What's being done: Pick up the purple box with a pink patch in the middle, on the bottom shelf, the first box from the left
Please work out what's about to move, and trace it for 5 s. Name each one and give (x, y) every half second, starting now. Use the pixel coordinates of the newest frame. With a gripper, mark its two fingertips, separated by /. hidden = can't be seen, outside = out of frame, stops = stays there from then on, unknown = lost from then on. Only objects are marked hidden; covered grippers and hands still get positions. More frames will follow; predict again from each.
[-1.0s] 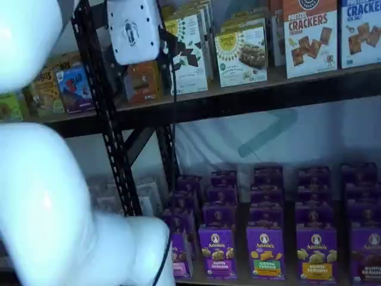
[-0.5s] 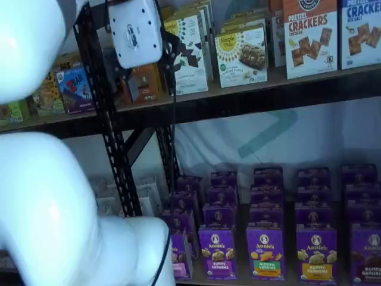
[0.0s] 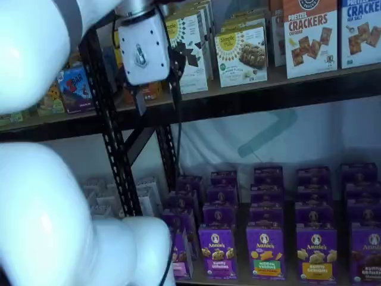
gripper: (143, 110)/(176, 104) (152, 138)/(184, 136) (162, 166)/(192, 166) (167, 189)/(195, 191) (173, 207)/(199, 209) (175, 218)/(200, 220) (175, 224)/(199, 225) (172, 227)/(195, 228) (169, 227)/(190, 228) stops

